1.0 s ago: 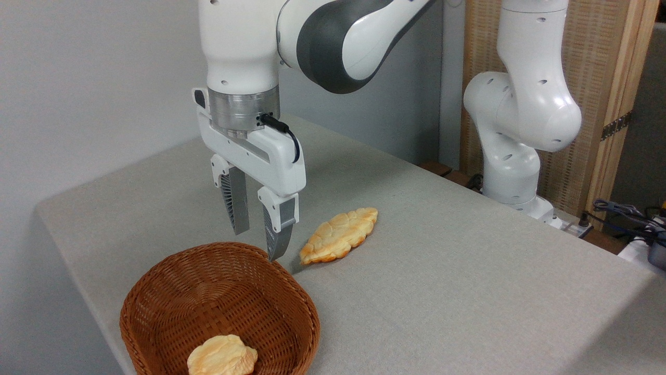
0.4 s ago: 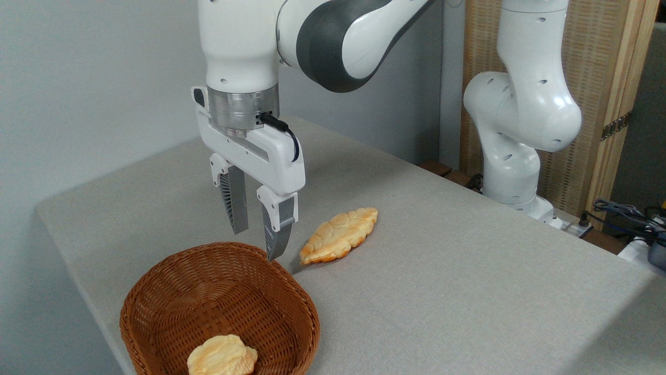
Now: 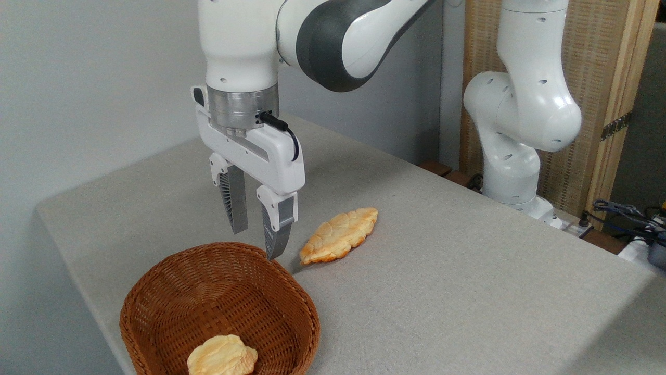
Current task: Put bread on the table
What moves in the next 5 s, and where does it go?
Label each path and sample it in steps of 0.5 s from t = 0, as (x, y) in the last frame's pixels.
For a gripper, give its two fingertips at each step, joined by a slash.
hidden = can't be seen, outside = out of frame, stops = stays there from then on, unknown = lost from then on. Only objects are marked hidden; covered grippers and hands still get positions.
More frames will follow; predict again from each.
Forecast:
round golden bread roll: (222, 358) (222, 358) (222, 358) (220, 358) (219, 358) (216, 354) (212, 348) (217, 335) (229, 302) (286, 251) (322, 242)
robot gripper: (239, 232)/(272, 259) (239, 232)/(272, 259) (213, 259)/(251, 292) (211, 293)/(249, 324) (209, 327)/(247, 356) (207, 346)/(243, 374) (209, 344)/(238, 374) (216, 332)/(238, 357) (224, 298)/(245, 321) (282, 247)/(302, 267) (319, 237)/(340, 257)

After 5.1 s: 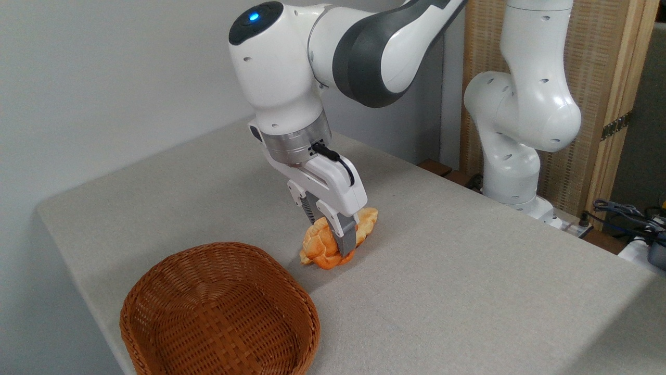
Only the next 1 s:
round golden bread roll: (328, 243) (332, 262) (336, 278)
robot gripper: (325, 237)/(346, 257) (313, 231)/(341, 254) (304, 226)/(338, 252)

